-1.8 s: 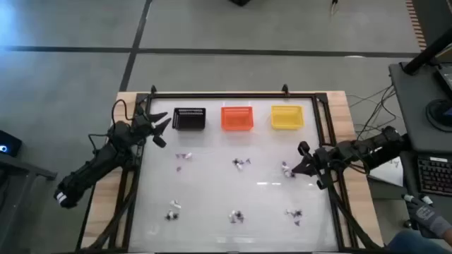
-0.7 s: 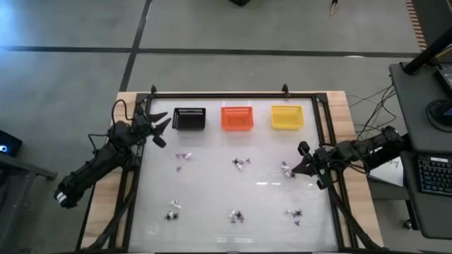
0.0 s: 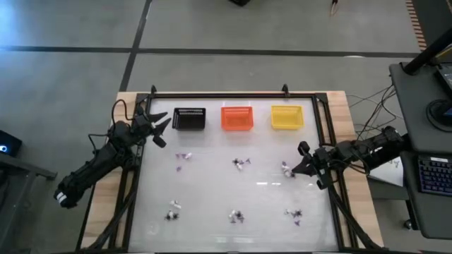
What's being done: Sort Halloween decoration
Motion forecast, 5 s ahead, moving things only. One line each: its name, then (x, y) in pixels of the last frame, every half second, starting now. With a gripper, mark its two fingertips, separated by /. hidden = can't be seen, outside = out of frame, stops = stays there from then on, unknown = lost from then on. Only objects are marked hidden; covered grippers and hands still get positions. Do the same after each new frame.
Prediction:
robot's left gripper: (168, 114)/(172, 118) (168, 114)/(172, 118) (168, 114)/(172, 118) (164, 109)/(168, 113) (164, 109)/(168, 113) (164, 109)/(168, 113) (164, 109)/(168, 112) (163, 108)/(166, 110) (163, 108)/(167, 111) (167, 110)/(169, 113) (170, 116)/(170, 120)
robot's right gripper: (289, 173)/(289, 173) (289, 172)/(289, 172) (289, 172)/(289, 172) (289, 172)/(289, 172) (289, 172)/(289, 172) (289, 172)/(289, 172) (289, 172)/(289, 172) (289, 172)/(289, 172) (289, 172)/(289, 172) (287, 165)/(287, 165) (289, 145)/(289, 145)

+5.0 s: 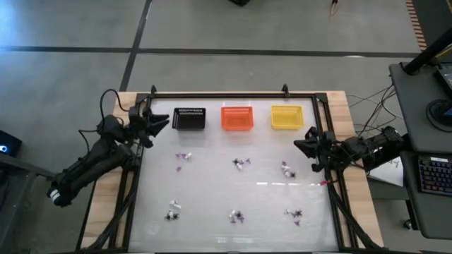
robot's left gripper: (170, 116)/(170, 120) (161, 112)/(163, 116) (162, 112)/(164, 116) (163, 112)/(164, 115) (161, 116)/(162, 119) (158, 120)/(158, 125) (152, 123)/(153, 128) (149, 127)/(150, 132) (146, 129)/(146, 134) stops
robot's right gripper: (289, 145)/(289, 145) (290, 143)/(290, 143) (291, 137)/(291, 137) (291, 138)/(291, 135) (301, 123)/(302, 119) (291, 128)/(295, 125) (288, 147)/(293, 146) (287, 159)/(292, 158) (286, 162)/(291, 160) (283, 163)/(288, 162) (281, 163)/(287, 162)

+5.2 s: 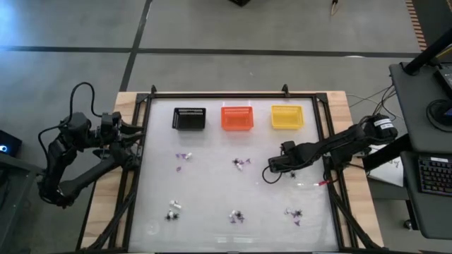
robot's left gripper: (145, 129)/(146, 134) (145, 129)/(146, 134) (145, 127)/(146, 132) (144, 123)/(145, 128) (144, 123)/(145, 128) (144, 123)/(145, 128) (146, 124)/(147, 128) (160, 136)/(160, 139) (166, 137)/(168, 140) (173, 137)/(175, 140) (181, 143)/(184, 147)
robot's right gripper: (282, 163)/(287, 162) (284, 163)/(284, 163) (280, 155)/(280, 155) (284, 131)/(284, 131) (292, 121)/(292, 121) (287, 119)/(290, 119) stops

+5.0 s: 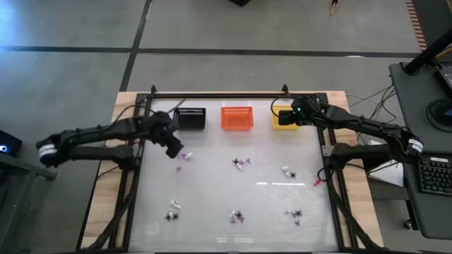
white skull decoration: (189, 156) hidden hidden hidden (202, 146) (220, 129) (222, 126) (224, 123) stops
robot's left gripper: (181, 143)/(184, 147) (187, 150)/(189, 154) (188, 155)/(190, 158) (189, 156)/(189, 156) (202, 147)/(202, 147) (220, 130)/(220, 130) (231, 118)/(231, 119) (230, 113)/(232, 116) (222, 116)/(223, 119) (207, 122)/(208, 126) (194, 131)/(195, 135)
robot's right gripper: (285, 116)/(289, 116) (285, 116)/(289, 116) (285, 117)/(289, 116) (285, 117)/(289, 116) (285, 117)/(289, 116) (286, 117)/(289, 116) (286, 117)/(289, 116) (286, 117)/(289, 116) (281, 122)/(285, 121) (267, 130)/(271, 128) (251, 143)/(254, 142)

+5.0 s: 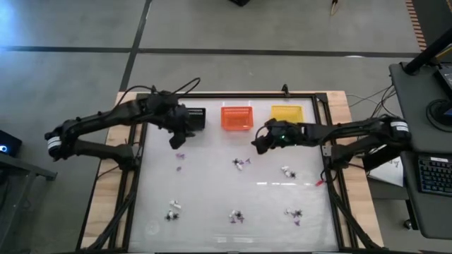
robot's left gripper: (194, 131)/(195, 135) (192, 131)/(192, 135) (190, 131)/(191, 135) (189, 132)/(190, 136) (189, 132)/(190, 137) (189, 132)/(190, 137) (189, 132)/(190, 137) (188, 129)/(189, 133) (185, 120)/(187, 124) stops
robot's right gripper: (251, 143)/(254, 142) (234, 155)/(237, 153) (232, 159)/(235, 156) (233, 160)/(236, 157) (235, 162)/(238, 159) (237, 160)/(237, 159) (231, 154)/(231, 154) (215, 130)/(215, 130) (207, 116)/(207, 116) (201, 115)/(201, 115) (192, 117)/(193, 117)

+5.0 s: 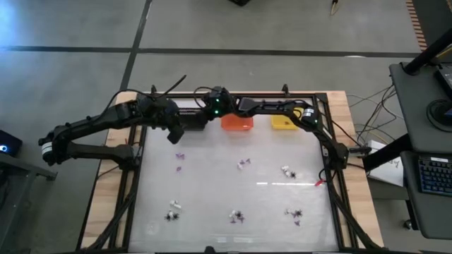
small purple decoration: (179, 169) (179, 169) (179, 169) hidden hidden hidden hidden hidden hidden (211, 139) (224, 127)
robot's left gripper: (185, 122)/(187, 125) (178, 128)/(181, 132) (177, 144)/(179, 148) (175, 160)/(177, 163) (175, 163)/(177, 167) (176, 165)/(178, 169) (177, 167)/(179, 169) (182, 168)/(182, 168) (195, 163)/(195, 163) (207, 146)/(207, 146) (224, 126)/(224, 126)
robot's right gripper: (192, 117)/(193, 117) (198, 112)/(201, 110) (211, 124)/(213, 121) (213, 135)/(215, 132) (213, 140)/(216, 137) (218, 141)/(221, 138) (218, 141)/(221, 138) (223, 139)/(226, 136) (242, 121)/(247, 117) (252, 120)/(256, 117) (270, 113)/(275, 110)

